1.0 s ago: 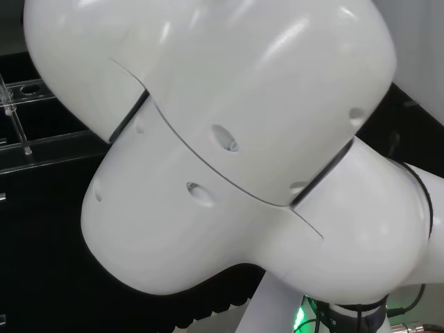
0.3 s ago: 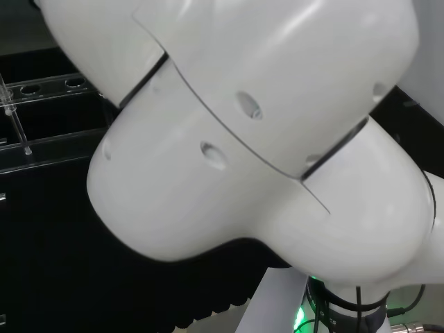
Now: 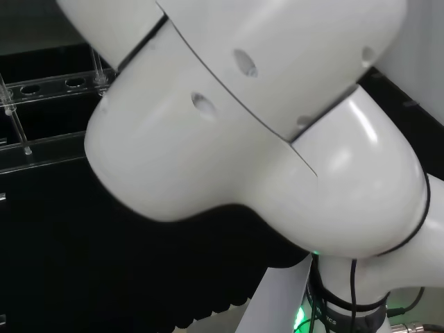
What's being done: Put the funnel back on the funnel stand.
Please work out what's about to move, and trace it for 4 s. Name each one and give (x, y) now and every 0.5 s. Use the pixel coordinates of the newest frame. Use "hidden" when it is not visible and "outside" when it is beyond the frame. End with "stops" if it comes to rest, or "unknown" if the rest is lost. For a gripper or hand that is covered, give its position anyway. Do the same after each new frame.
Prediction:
robot's hand: (162, 43) (152, 28) (135, 27) (122, 30) (119, 40) (119, 49) (117, 63) (111, 49) (120, 29)

